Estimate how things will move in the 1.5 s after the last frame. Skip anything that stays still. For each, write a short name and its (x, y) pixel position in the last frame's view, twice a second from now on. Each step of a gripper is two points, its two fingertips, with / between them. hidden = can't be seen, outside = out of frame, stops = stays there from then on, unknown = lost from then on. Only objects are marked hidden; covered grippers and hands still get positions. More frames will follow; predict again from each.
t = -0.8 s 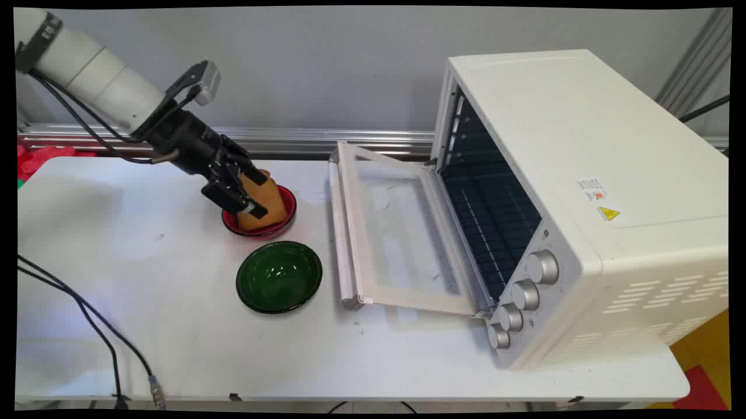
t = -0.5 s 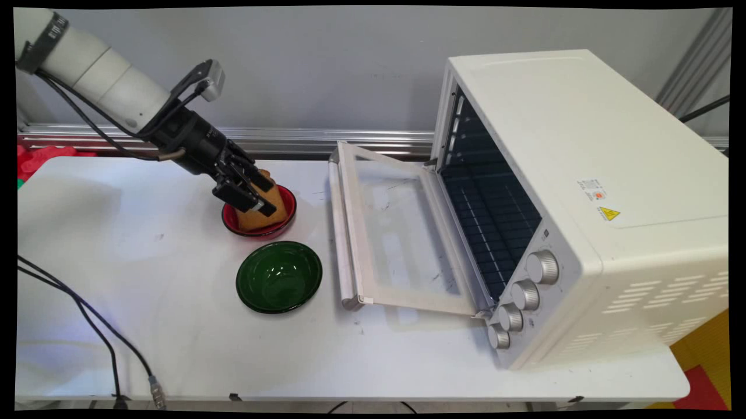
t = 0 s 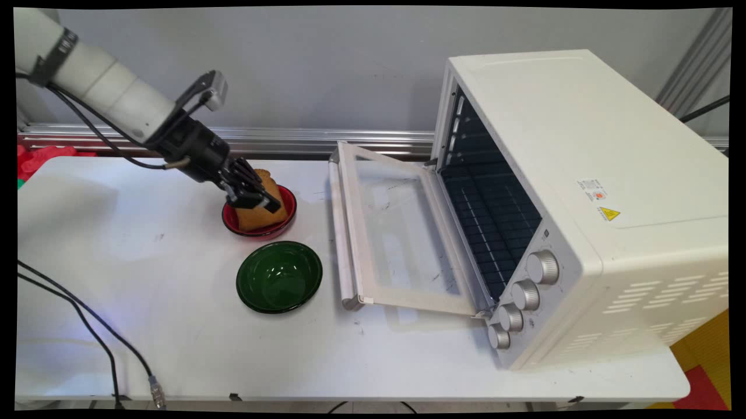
black robot gripper: (277, 210)/(275, 203) (309, 229)/(308, 222) (340, 236)/(338, 229) (366, 207)/(364, 200)

